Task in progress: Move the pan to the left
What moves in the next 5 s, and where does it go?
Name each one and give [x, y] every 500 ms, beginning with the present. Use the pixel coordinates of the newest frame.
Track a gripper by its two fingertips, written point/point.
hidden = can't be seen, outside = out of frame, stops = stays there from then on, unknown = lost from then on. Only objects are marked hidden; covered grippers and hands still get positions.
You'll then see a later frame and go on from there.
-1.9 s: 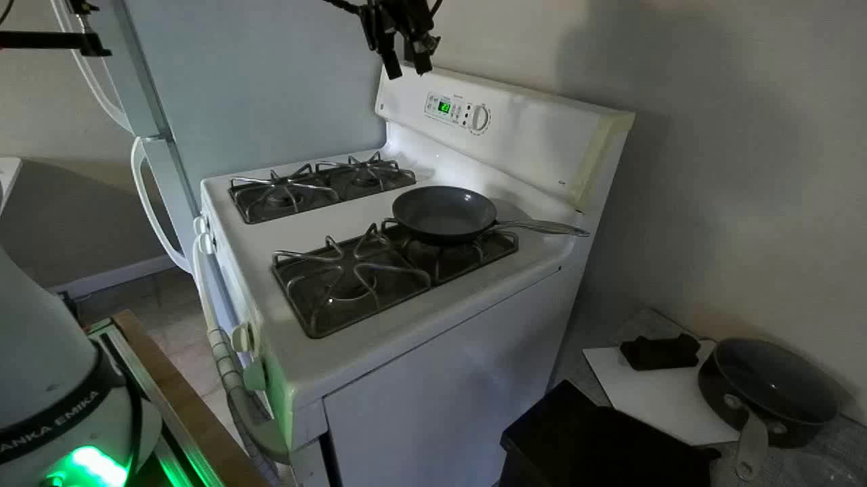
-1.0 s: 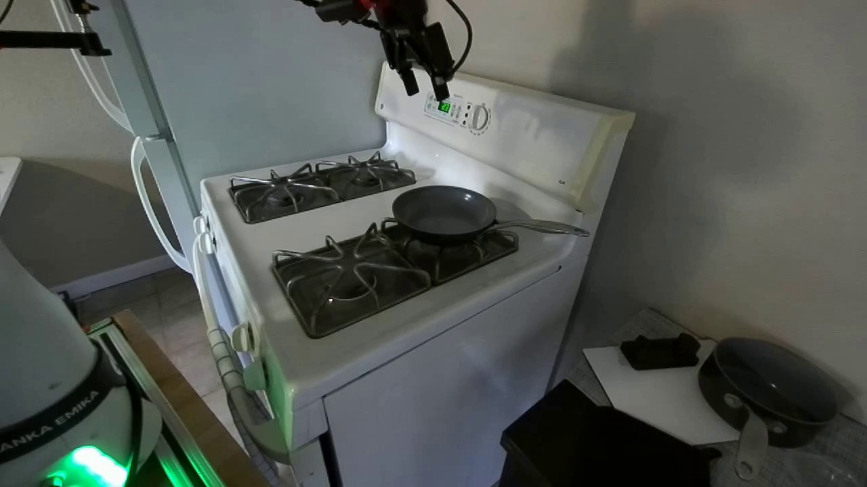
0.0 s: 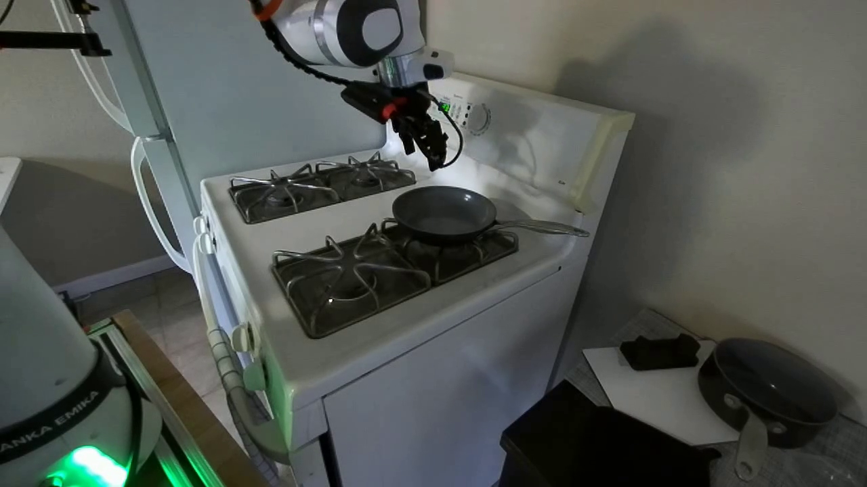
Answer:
dark frying pan with metal handle: [457, 216] [457, 216] [457, 216] [458, 215] [460, 214] [460, 212] [453, 211] [445, 209] [433, 203] [428, 198] [427, 197]
gripper: [435, 170]/[412, 156] [429, 193]/[409, 179] [431, 197]/[418, 187] [436, 199]/[417, 184] [435, 201]/[429, 196] [436, 197]/[434, 195] [431, 197]/[430, 196] [417, 195]/[416, 195] [410, 188]/[409, 187] stops

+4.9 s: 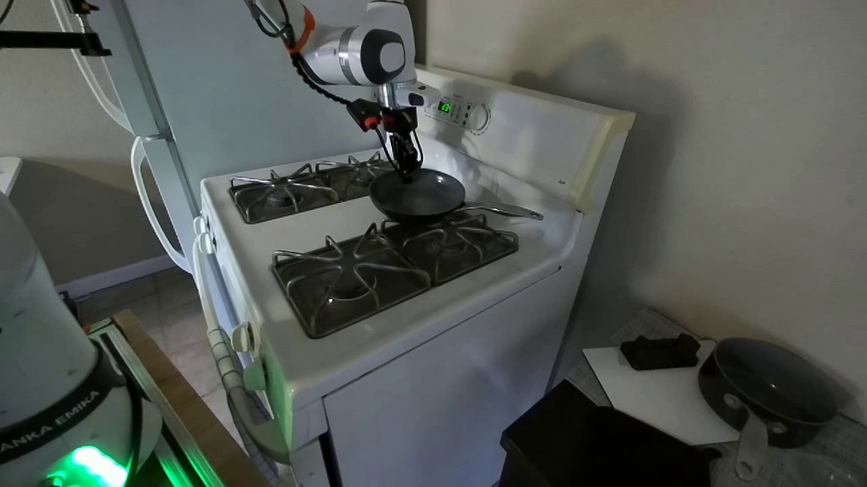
dark frying pan with metal handle: [428, 198] [425, 194] [421, 192] [418, 191] [415, 189] [415, 189] [410, 189] [402, 192] [394, 196] stops
gripper: [408, 183]/[407, 182] [406, 179]/[405, 178] [401, 177]/[400, 176] [400, 175]/[399, 175] [394, 175]/[394, 174] [395, 176]/[394, 175] [392, 176]/[391, 175] [382, 181]/[381, 180] [382, 181]/[381, 180] [390, 169]/[389, 168] [392, 174]/[386, 166]

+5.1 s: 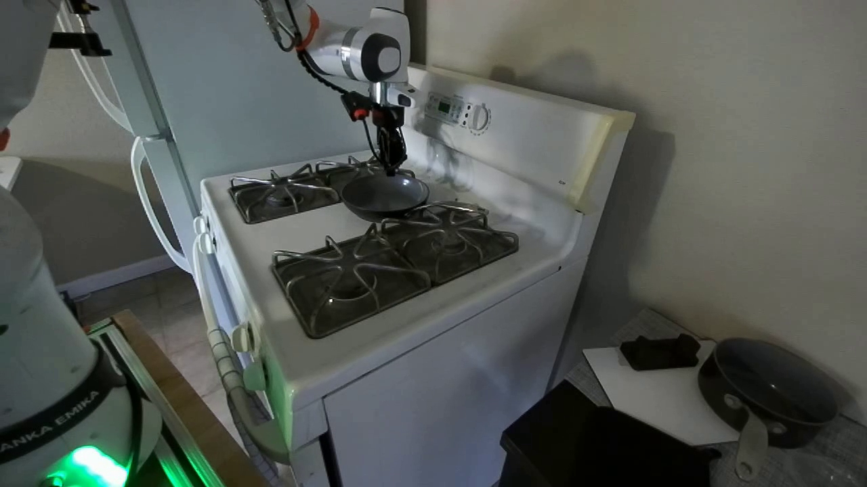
dark frying pan with metal handle: [394, 198] [394, 198] [395, 197] [395, 196] [396, 194] [400, 188] [403, 183] [399, 179] [392, 174] [384, 167] [379, 164]
gripper: [392, 177]/[386, 166] [393, 185]/[386, 173] [391, 187]/[389, 183] [388, 182]/[388, 181] [387, 175]/[387, 175] [387, 169]/[386, 169] [383, 160]/[383, 160] [381, 156]/[380, 156] [377, 150]/[377, 150] [371, 145]/[370, 145] [368, 143]/[368, 143]

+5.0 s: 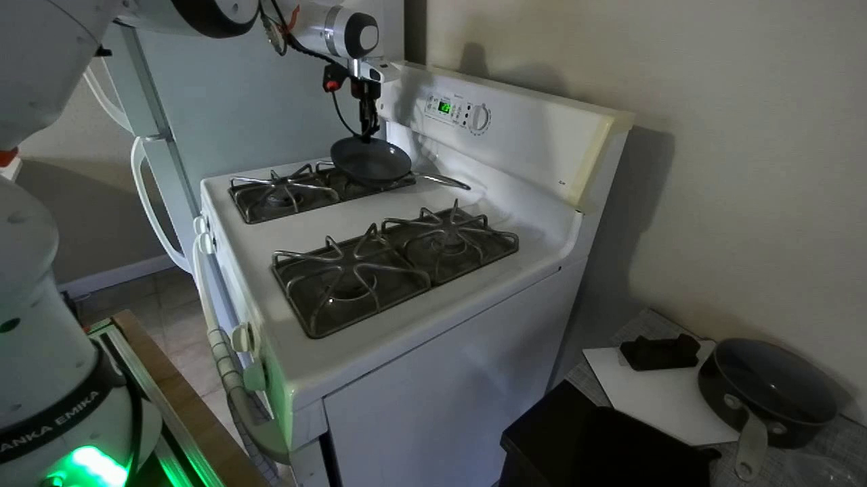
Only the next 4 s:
gripper: [368, 143]/[368, 143] [368, 142]/[368, 142] [361, 142]/[361, 142] [356, 142]/[356, 141] [358, 136]/[357, 129] [370, 126]/[363, 113] [401, 112]/[385, 102] [401, 105]/[379, 98] [395, 103]/[372, 97]

